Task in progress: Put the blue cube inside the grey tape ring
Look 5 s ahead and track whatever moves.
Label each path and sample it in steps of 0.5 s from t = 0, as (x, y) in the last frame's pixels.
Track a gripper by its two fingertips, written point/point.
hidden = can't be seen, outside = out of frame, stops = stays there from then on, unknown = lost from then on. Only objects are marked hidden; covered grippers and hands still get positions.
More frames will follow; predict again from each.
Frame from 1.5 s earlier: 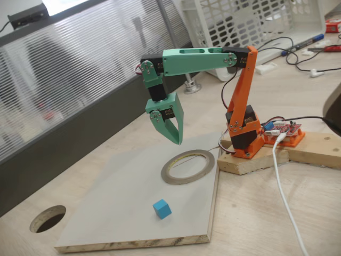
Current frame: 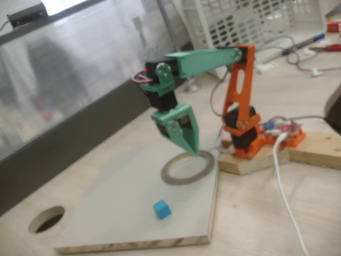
blue cube: (162, 209) (162, 209) (162, 209) (162, 209) (162, 209) (162, 209) (162, 209) (162, 209) (162, 209) (159, 211) (156, 214)
gripper: (198, 168)/(197, 167) (198, 168)/(198, 168) (176, 192)/(176, 192) (162, 201)/(162, 201) (168, 195)/(160, 185) (174, 171)/(152, 146) (172, 170)/(152, 145) (175, 175)/(153, 149) (189, 198)/(162, 166) (189, 199)/(162, 167) (181, 224)/(168, 204)

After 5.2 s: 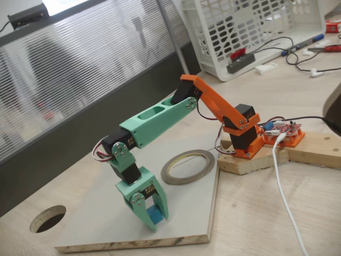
blue cube: (155, 214) (147, 194) (139, 174) (137, 155) (157, 149) (183, 158) (188, 161) (188, 161) (186, 161) stops
gripper: (176, 229)/(169, 218) (171, 226)/(168, 221) (145, 192)/(143, 189) (142, 164)/(144, 160) (160, 167)/(163, 163) (186, 173)/(188, 169) (189, 174)/(191, 170) (189, 174)/(191, 170) (190, 174)/(196, 164) (198, 164)/(213, 132) (188, 145)/(204, 115)

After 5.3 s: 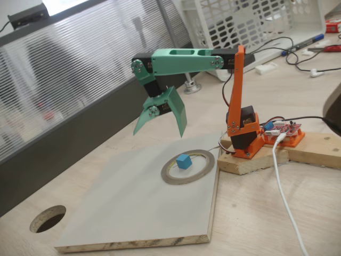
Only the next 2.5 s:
gripper: (182, 132)/(199, 102) (181, 132)/(199, 103) (189, 140)/(189, 139) stops

